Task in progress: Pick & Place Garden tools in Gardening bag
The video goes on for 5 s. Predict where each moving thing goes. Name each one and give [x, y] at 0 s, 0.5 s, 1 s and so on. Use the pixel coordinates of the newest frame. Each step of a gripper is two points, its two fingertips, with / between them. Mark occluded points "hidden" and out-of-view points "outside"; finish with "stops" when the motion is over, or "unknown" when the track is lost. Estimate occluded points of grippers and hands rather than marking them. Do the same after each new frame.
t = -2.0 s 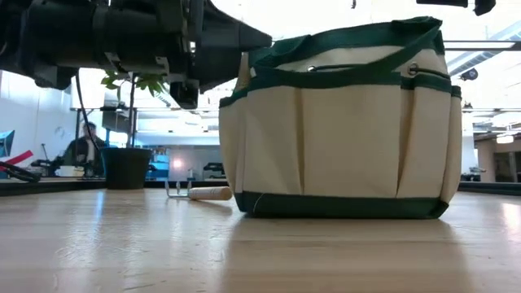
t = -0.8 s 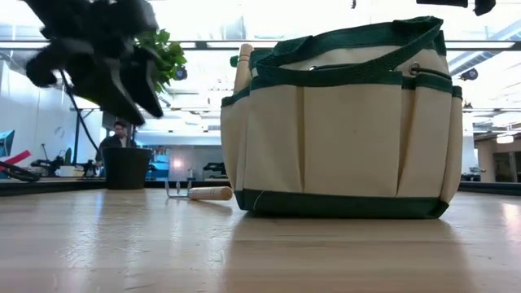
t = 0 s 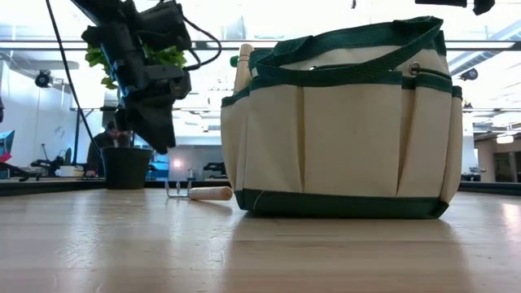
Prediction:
wooden-handled hand rake: [199, 192] [199, 192] [199, 192] [199, 192] [198, 192] [196, 193] [191, 169] [181, 108] [212, 44] [245, 1] [268, 0]
robot's left gripper: [163, 151]/[170, 145] [161, 174]/[165, 172] [184, 156]/[168, 157] [203, 147]/[186, 149] [200, 183]/[181, 187] [197, 203]/[182, 205] [190, 189]/[185, 190] [184, 111]/[182, 112] [216, 44]/[216, 43] outside outside
robot's right gripper: outside/[414, 2] outside/[414, 2] outside/[414, 2] outside/[414, 2] outside/[413, 2] outside/[414, 3] outside/[414, 3] outside/[414, 3] outside/[413, 3] outside/[411, 1] outside

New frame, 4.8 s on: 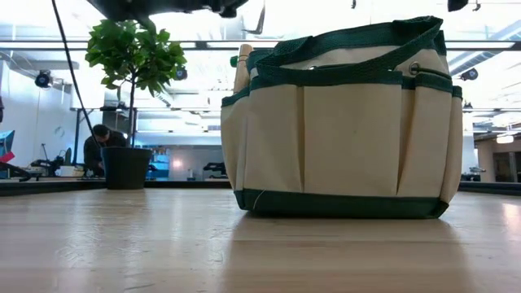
wooden-handled hand rake: [263, 0] [274, 0] hidden hidden hidden hidden hidden hidden hidden hidden hidden

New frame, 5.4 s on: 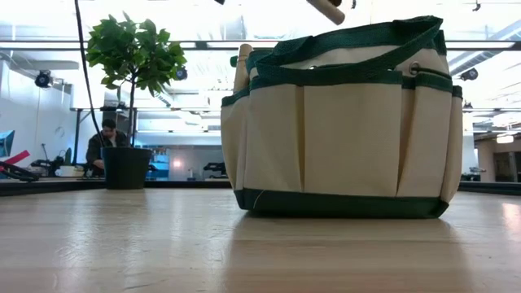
wooden-handled hand rake: [298, 0] hidden hidden hidden hidden [330, 0] [321, 15] [324, 67] [331, 69] [338, 46] [334, 51]
beige and green gardening bag: [342, 122] [342, 122] [342, 122] [342, 122] [342, 122] [342, 122] [344, 125] [353, 129] [359, 130] [362, 129] [360, 126]
robot's left gripper: outside outside outside outside [227, 6]/[232, 2] [227, 14]/[232, 10] stops
robot's right gripper: outside outside outside outside outside outside [298, 6]/[298, 6] [301, 56]/[301, 56] [309, 47]/[309, 52] outside/[312, 14] [328, 0]/[323, 28]

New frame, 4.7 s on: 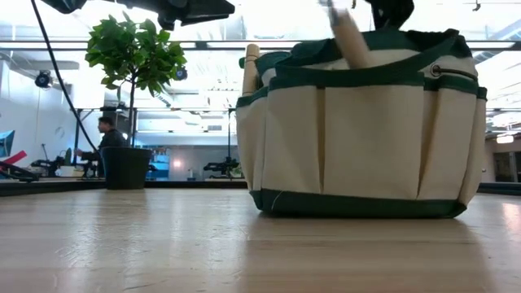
wooden-handled hand rake: [340, 23] [331, 61] [331, 61] [331, 61] [327, 63] [320, 69] [301, 88] [269, 109] [255, 119] stops
beige and green gardening bag: [361, 127] [359, 125] [359, 125] [360, 125] [362, 125] [367, 125] [378, 125] [345, 120] [331, 122] stops
wooden-handled garden tool: [248, 103] [247, 100] [247, 100] [249, 101] [254, 107] [258, 112] hidden hidden hidden hidden hidden
robot's left gripper: [227, 14]/[233, 10] [227, 13]/[232, 9] [221, 40]/[216, 34] [197, 74]/[196, 74] [239, 81]/[238, 80] [281, 141]/[281, 141] [284, 152]/[284, 152] [269, 148]/[269, 148] [246, 130]/[246, 129] [242, 122]/[242, 122] [221, 74]/[221, 74]
robot's right gripper: outside outside/[319, 14] [378, 23]/[377, 29] [418, 97]/[418, 97] [418, 121]/[418, 121] [408, 115]/[408, 115] [397, 101]/[397, 101] [358, 96]/[358, 96] [354, 97]/[354, 97] [393, 87]/[393, 87] [417, 92]/[417, 92]

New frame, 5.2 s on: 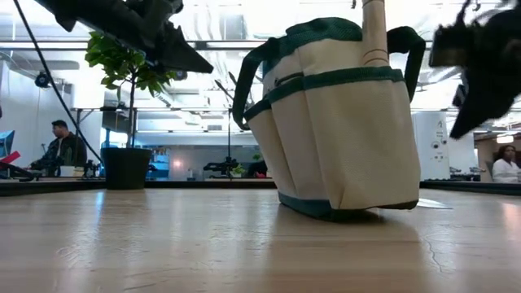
metal garden trowel: [409, 200] [409, 200] [409, 200] [409, 200] [409, 200] [406, 200] [400, 201] [396, 202] stops
robot's right gripper: [449, 138]/[449, 138] [431, 165]/[431, 169] [419, 167]/[418, 186] [418, 174]/[418, 192] [408, 188]/[408, 205] [406, 190]/[406, 205] [406, 180]/[405, 196] [402, 191]/[402, 202] [406, 203]/[408, 213] [405, 201]/[406, 211] [403, 195]/[405, 206]

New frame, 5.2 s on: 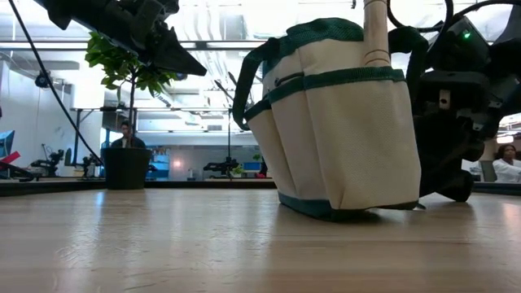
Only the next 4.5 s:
robot's left gripper: [204, 72]/[204, 72] [204, 73]/[204, 73] [204, 71]/[204, 71] [205, 70]/[205, 70] [203, 74]/[203, 74] [203, 74]/[203, 74] [201, 77]/[202, 77] [201, 80]/[201, 80] [201, 80]/[201, 80] [196, 87]/[196, 87]
robot's right gripper: [402, 195]/[404, 207] [406, 202]/[407, 211] [409, 187]/[413, 194] [356, 147]/[361, 155] [353, 161]/[360, 168] [344, 164]/[355, 174] [345, 148]/[355, 158] [353, 173]/[364, 182] [341, 181]/[357, 193] [344, 200]/[358, 209]

